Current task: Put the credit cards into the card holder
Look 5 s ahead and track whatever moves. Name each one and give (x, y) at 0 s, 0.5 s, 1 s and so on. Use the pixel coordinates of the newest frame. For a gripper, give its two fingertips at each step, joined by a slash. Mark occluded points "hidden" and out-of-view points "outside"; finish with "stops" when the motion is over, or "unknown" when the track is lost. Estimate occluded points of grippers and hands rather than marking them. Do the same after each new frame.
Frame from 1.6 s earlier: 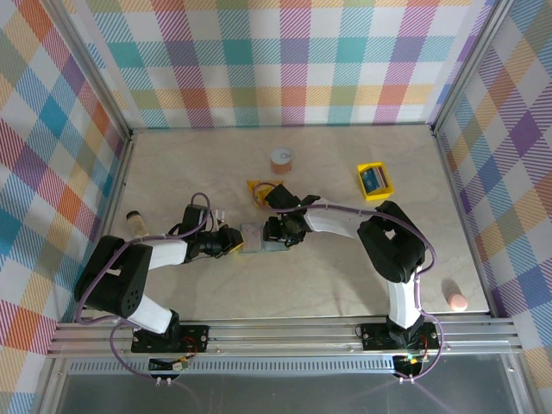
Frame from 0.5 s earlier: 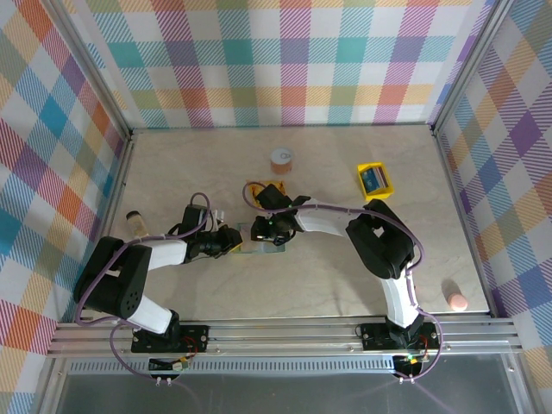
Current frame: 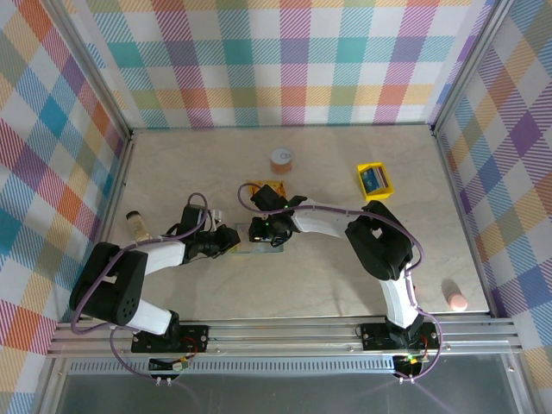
robot's left gripper: (238, 242)/(240, 240) (235, 244)/(237, 242) (232, 244)/(235, 242) (231, 246)/(234, 244) (226, 239)/(229, 238) (228, 233)/(239, 225) (248, 220)/(260, 213) (256, 212)/(267, 204) stops
robot's right gripper: (255, 239)/(263, 239) (254, 239)/(261, 239) (246, 238)/(254, 237) (241, 236)/(250, 235) (241, 207)/(254, 206) (317, 199)/(332, 203) (370, 182)/(393, 186) (372, 180)/(390, 178) (373, 183)/(389, 178) stops

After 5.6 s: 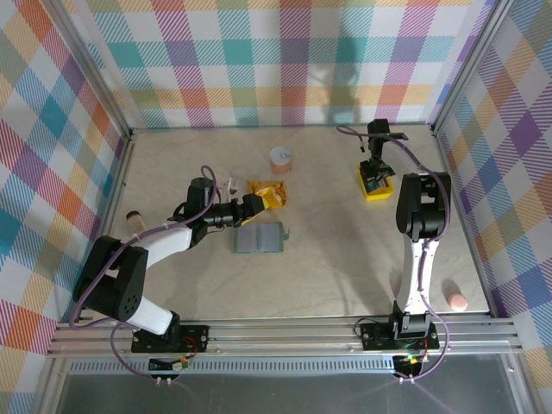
yellow card bin: (375, 181) (377, 181) (379, 180) (382, 179) (384, 179) (385, 179) (388, 178) (391, 178) stops
blue credit card: (369, 181) (372, 180) (373, 178) (375, 176) (379, 177) (381, 178) (383, 177) (386, 177) stops
robot's right gripper: (371, 181)/(385, 175) (376, 178)/(382, 175) (379, 173)/(379, 173) (376, 170)/(376, 170) (379, 173)/(391, 169) (380, 176)/(394, 171) (386, 175)/(396, 171) (392, 172)/(399, 170) (395, 168)/(396, 167) (389, 174)/(399, 171) (392, 175)/(398, 173)

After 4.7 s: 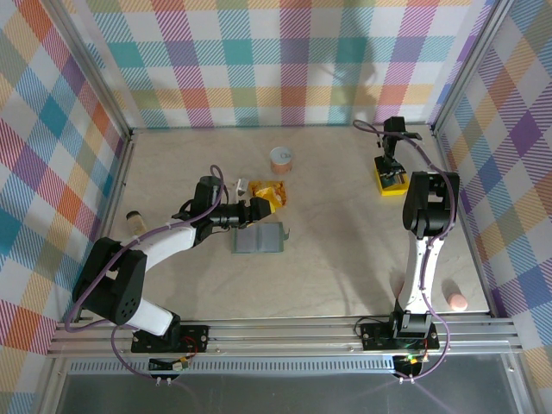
yellow card bin: (392, 178) (397, 178) (397, 177) (398, 177) (400, 177) stops
blue credit card: (387, 177) (392, 177) (393, 177) (393, 177) (395, 176) (398, 175) (397, 172) (395, 168) (394, 168) (393, 168) (391, 165)
robot's right gripper: (389, 175)/(399, 172) (395, 174)/(400, 173) (403, 167)/(405, 167) (396, 171)/(412, 167) (398, 177)/(415, 172) (404, 173)/(411, 171) (407, 171)/(407, 171) (400, 165)/(401, 165) (397, 170)/(398, 170) (403, 163)/(404, 163) (399, 170)/(399, 170)

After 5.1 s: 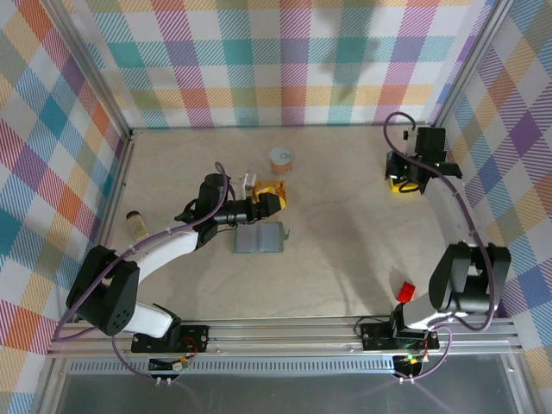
blue credit card: (390, 164) (327, 160) (299, 165) (293, 166) (286, 168) (279, 170) (279, 170) (282, 182) (291, 210) (283, 224) (269, 235)
robot's left gripper: (273, 209)/(285, 205) (275, 185)/(280, 179) (279, 174)/(275, 167) (275, 179)/(274, 174) (274, 185)/(278, 184) (277, 184)/(277, 184) (276, 184)/(276, 184) (265, 188)/(271, 186) (239, 212)/(253, 205) (233, 226)/(250, 219) (232, 236)/(247, 229)
robot's right gripper: (395, 165)/(396, 165) (338, 161)/(338, 161) (311, 165)/(311, 165) (309, 163)/(309, 164) (299, 168)/(299, 168) (289, 170)/(294, 172) (288, 179)/(291, 180) (293, 185)/(293, 185) (298, 220)/(298, 220) (291, 232)/(291, 232) (277, 242)/(277, 242)

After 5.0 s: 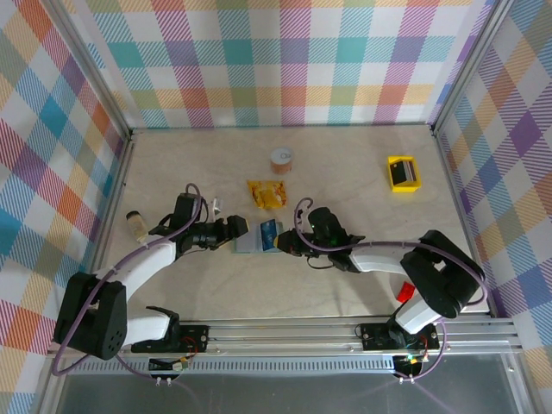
blue credit card: (269, 235) (268, 236) (267, 236) (265, 236) (263, 236) (263, 236) (262, 236) (258, 236) (254, 236) (250, 236) (248, 237)
robot's right gripper: (277, 242)/(277, 242) (275, 244)/(275, 244) (273, 245)/(273, 245) (270, 243)/(270, 243) (269, 243)/(269, 243) (268, 243)/(268, 243) (267, 243)/(268, 244) (264, 243)/(264, 243) (261, 244)/(262, 244) (257, 244)/(258, 244) (252, 244)/(254, 245)

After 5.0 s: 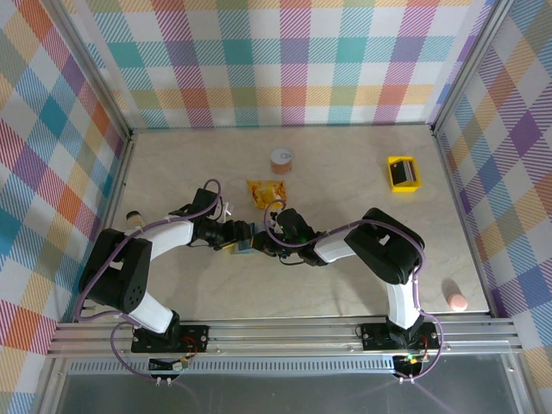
robot's left gripper: (235, 242)/(250, 238) (234, 240)/(248, 235) (230, 245)/(236, 243) stops
robot's right gripper: (252, 244)/(254, 245) (259, 241)/(268, 243) (253, 230)/(263, 231) (253, 237)/(262, 237) (253, 239)/(261, 239) (253, 239)/(260, 240) (251, 238)/(257, 238) (249, 239)/(255, 239) (247, 239)/(256, 239) (250, 239)/(260, 238) (247, 234)/(257, 233)

